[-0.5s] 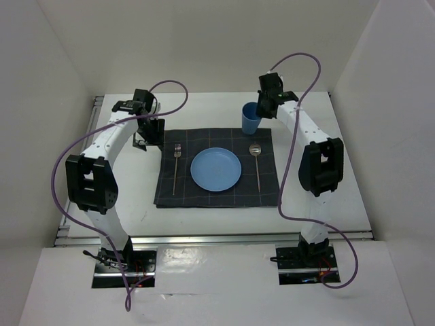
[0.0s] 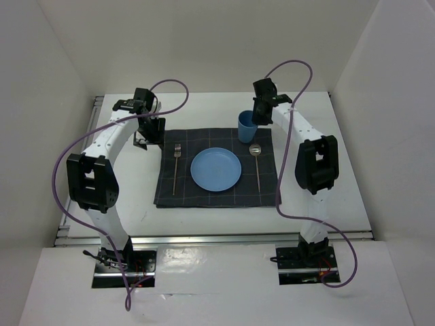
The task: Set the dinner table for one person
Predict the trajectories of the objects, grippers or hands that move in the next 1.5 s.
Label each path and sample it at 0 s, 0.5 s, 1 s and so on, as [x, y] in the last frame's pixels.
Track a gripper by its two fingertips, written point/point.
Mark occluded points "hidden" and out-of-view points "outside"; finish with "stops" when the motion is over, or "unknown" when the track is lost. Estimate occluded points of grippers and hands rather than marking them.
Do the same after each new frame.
robot's left gripper: [147, 148]/[162, 148] [147, 148]/[162, 148] [144, 147]/[159, 148] [131, 152]/[147, 154]
robot's right gripper: [257, 123]/[258, 123] [251, 125]/[262, 127] [262, 118]/[284, 125] [296, 152]/[316, 166]

